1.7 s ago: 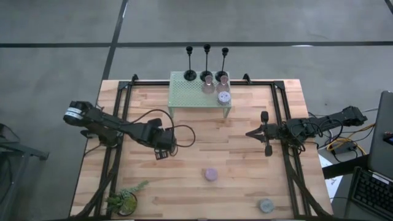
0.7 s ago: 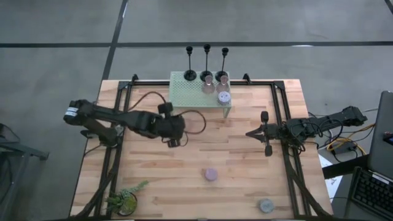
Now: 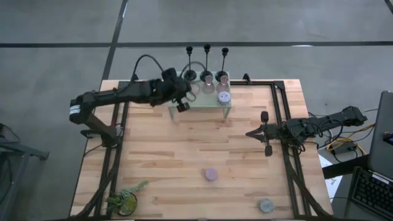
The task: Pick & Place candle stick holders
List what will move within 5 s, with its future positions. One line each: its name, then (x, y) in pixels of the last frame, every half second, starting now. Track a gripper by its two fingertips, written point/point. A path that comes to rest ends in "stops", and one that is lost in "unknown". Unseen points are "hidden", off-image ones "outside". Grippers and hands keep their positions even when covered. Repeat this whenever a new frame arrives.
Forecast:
robot's left gripper: (185, 85)/(186, 86) (189, 81)/(189, 82) (189, 80)/(189, 81) (189, 80)/(189, 81) (189, 80)/(189, 81) (188, 77)/(189, 82) (183, 79)/(185, 84) (177, 111)/(177, 111) (165, 117)/(165, 118) (160, 122)/(161, 123) (156, 122)/(156, 123)

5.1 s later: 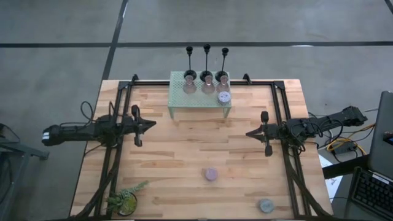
robot's right gripper: (246, 135)/(246, 135) (246, 135)/(246, 134) (246, 134)/(246, 134) (248, 130)/(248, 130) (226, 158)/(226, 158) (246, 178)/(246, 177) (265, 206)/(265, 194) (268, 220)/(269, 203) (266, 219)/(266, 202) (263, 214)/(263, 201) (246, 196)/(245, 183)

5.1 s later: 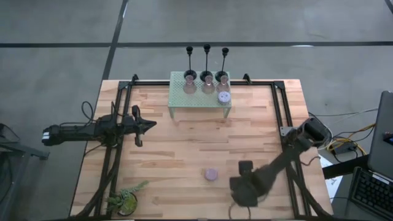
blue round candle tin: hidden hidden (209, 112) (207, 103) (203, 99) (205, 96) stops
robot's right gripper: (243, 191)/(241, 178) (222, 157)/(223, 145) (206, 116)/(213, 107) (204, 109)/(214, 103) (200, 105)/(209, 99) (202, 102)/(212, 96) (204, 103)/(214, 97) (204, 103)/(214, 96) (205, 104)/(214, 95) (207, 116)/(212, 104) (208, 166)/(205, 150)

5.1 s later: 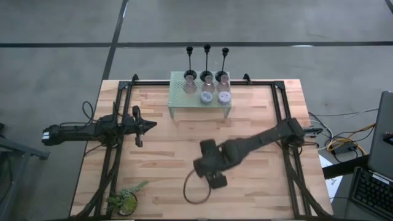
pink round candle tin: hidden hidden hidden hidden hidden hidden hidden hidden (183, 117) (186, 101) (188, 96)
robot's right gripper: (208, 173)/(204, 158) (211, 179)/(208, 164) (212, 182)/(209, 168) (212, 183)/(209, 169) (212, 182)/(210, 169) (212, 182)/(209, 170) (208, 181)/(206, 169) (190, 159)/(190, 146) (180, 121)/(187, 113) (180, 107)/(188, 101) (185, 101)/(194, 95)

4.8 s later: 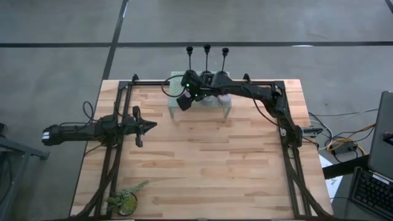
robot's right gripper: (183, 101)/(192, 95) (185, 100)/(194, 94) (185, 100)/(195, 94) (184, 100)/(195, 93) (187, 102)/(195, 93) (198, 107)/(200, 103) (194, 141)/(194, 141) (203, 166)/(203, 166) (223, 163)/(223, 163) (234, 147)/(234, 147) (242, 137)/(242, 137)

